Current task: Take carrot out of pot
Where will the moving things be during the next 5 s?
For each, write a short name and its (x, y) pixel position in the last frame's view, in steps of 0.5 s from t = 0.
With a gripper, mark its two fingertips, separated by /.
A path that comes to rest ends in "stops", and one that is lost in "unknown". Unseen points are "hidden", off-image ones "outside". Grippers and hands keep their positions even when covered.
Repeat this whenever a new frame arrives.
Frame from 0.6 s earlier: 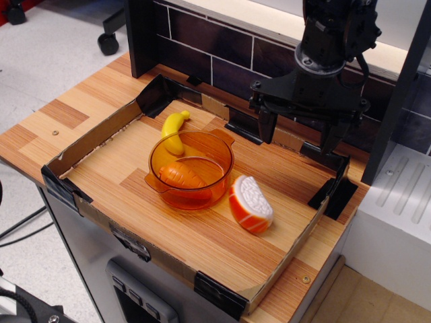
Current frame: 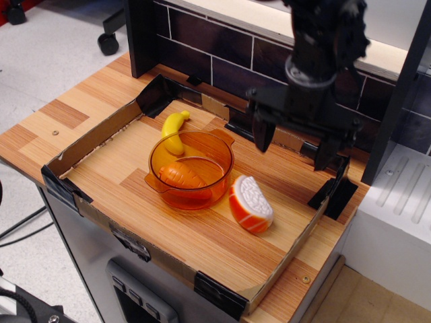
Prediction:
orange toy carrot: (184, 179) (184, 179) (184, 179) (184, 179) (184, 179) (183, 177) (183, 175) (181, 174) (178, 172) (181, 143) (207, 123)
black robot gripper: (262, 151)/(320, 170) (230, 126)/(259, 149) (197, 100)/(197, 129) (195, 124)/(189, 154) (192, 149)/(181, 178) (192, 159)/(182, 184) (191, 165)/(184, 186) (190, 167)/(186, 186) (190, 168)/(189, 186) (195, 138)/(195, 156) (223, 117)/(225, 134)

